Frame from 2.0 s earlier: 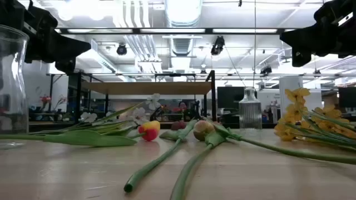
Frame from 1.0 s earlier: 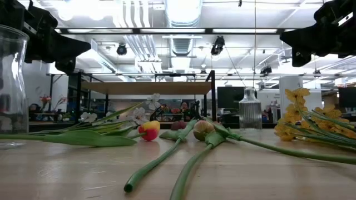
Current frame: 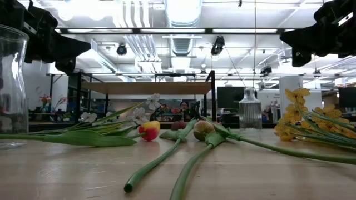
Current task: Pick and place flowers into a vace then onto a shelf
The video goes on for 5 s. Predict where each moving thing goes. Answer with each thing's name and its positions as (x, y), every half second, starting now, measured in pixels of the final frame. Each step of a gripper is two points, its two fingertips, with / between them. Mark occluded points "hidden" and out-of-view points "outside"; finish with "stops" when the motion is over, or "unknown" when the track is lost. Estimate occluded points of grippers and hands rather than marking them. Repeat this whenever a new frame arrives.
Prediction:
robot's right gripper: (280, 37)/(280, 37) (280, 37)/(280, 37) (280, 37)/(280, 37) (280, 37)/(280, 37) (280, 37)/(280, 37) (280, 37)/(280, 37) (280, 37)/(280, 37) (280, 37)/(280, 37) (280, 37)/(280, 37) (281, 27)/(281, 27) (277, 28)/(275, 31)

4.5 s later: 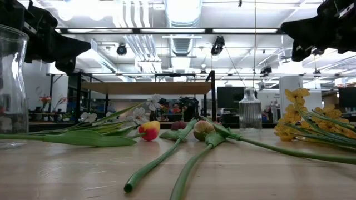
yellow flower bunch: (318, 124) (318, 124) (318, 124) (318, 124) (318, 124) (318, 124) (318, 124) (318, 127) (316, 128) (313, 128) (305, 125)
robot's right gripper: (281, 27)/(281, 27) (277, 28)/(275, 31) (264, 4)/(258, 19) (237, 26)/(239, 40) (252, 25)/(261, 40) (283, 48)/(300, 54) (302, 87)/(320, 86) (318, 125)/(336, 118) (335, 149)/(349, 138) (335, 143)/(341, 139) (333, 141)/(334, 140)

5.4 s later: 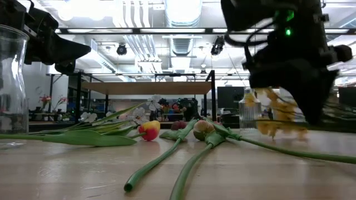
yellow flower bunch: (295, 116) (257, 62) (243, 29) (241, 29) (227, 26) (217, 14) (237, 17) (247, 26) (247, 38) (248, 53) (246, 61)
robot's right gripper: (309, 118)/(309, 118) (248, 59)/(248, 59) (237, 19)/(237, 19) (248, 28)/(248, 28) (218, 19)/(218, 19) (215, 12)/(215, 12) (238, 21)/(238, 21) (246, 25)/(246, 25) (245, 37)/(245, 37) (246, 56)/(246, 56) (245, 63)/(245, 63)

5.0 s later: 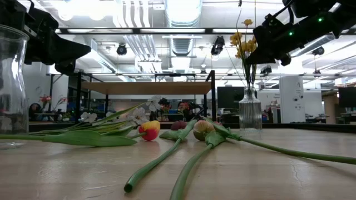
red flower with long green stem: (266, 146) (266, 146) (266, 146) (266, 146) (266, 146) (266, 146) (266, 145) (266, 144) (265, 135) (260, 92) (260, 45)
robot's right gripper: (245, 63)/(245, 63) (243, 55)/(250, 60) (254, 37)/(261, 47) (259, 23)/(266, 39) (263, 50)/(274, 64) (250, 94)/(266, 105) (215, 117)/(234, 119) (228, 140)/(246, 134) (238, 139)/(243, 137) (245, 110)/(245, 110) (237, 37)/(237, 37)

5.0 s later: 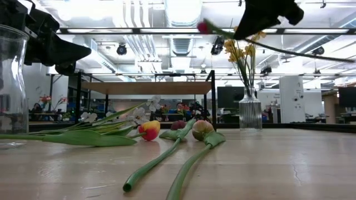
yellow flower bunch: (244, 66) (244, 66) (244, 66) (244, 66) (244, 66) (244, 66) (244, 68) (250, 70) (254, 70) stops
red flower with long green stem: (260, 45) (265, 40) (263, 36) (252, 31) (240, 27) (233, 37) (231, 46) (230, 49) stops
small ribbed glass vase: (250, 111) (250, 111) (250, 111) (250, 111) (250, 111) (250, 111) (251, 111) (256, 111) (259, 111) (260, 111) (262, 111)
robot's right gripper: (237, 37)/(237, 37) (249, 51)/(249, 51) outside (238, 20)/(238, 20) (233, 5)/(233, 5) (226, 20)/(226, 20) (223, 29)/(223, 29) (220, 37)/(220, 37) (222, 32)/(223, 32) (221, 34)/(221, 34) (220, 37)/(221, 37)

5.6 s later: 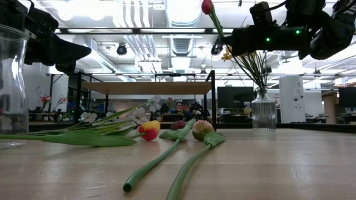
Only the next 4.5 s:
yellow flower bunch: (253, 70) (260, 69) (267, 68) (266, 67) (267, 66) (268, 64) (268, 62) stops
red flower with long green stem: (229, 52) (233, 55) (237, 58) (236, 57) (238, 49) (235, 38) (228, 27) (218, 15) (208, 16) (209, 14)
small ribbed glass vase: (264, 111) (271, 110) (278, 110) (278, 110) (276, 110) stops
robot's left gripper: (88, 53)/(88, 53) (88, 53)/(88, 53) (88, 53)/(88, 53) (88, 53)/(88, 53) (88, 53)/(88, 53) (88, 53)/(88, 53) (88, 39)/(88, 39) (87, 16)/(78, 5) outside outside
robot's right gripper: (222, 40)/(222, 40) (226, 46)/(227, 46) (229, 51)/(229, 51) (228, 49)/(228, 49) (228, 39)/(228, 39) (232, 20)/(233, 20) outside outside outside outside

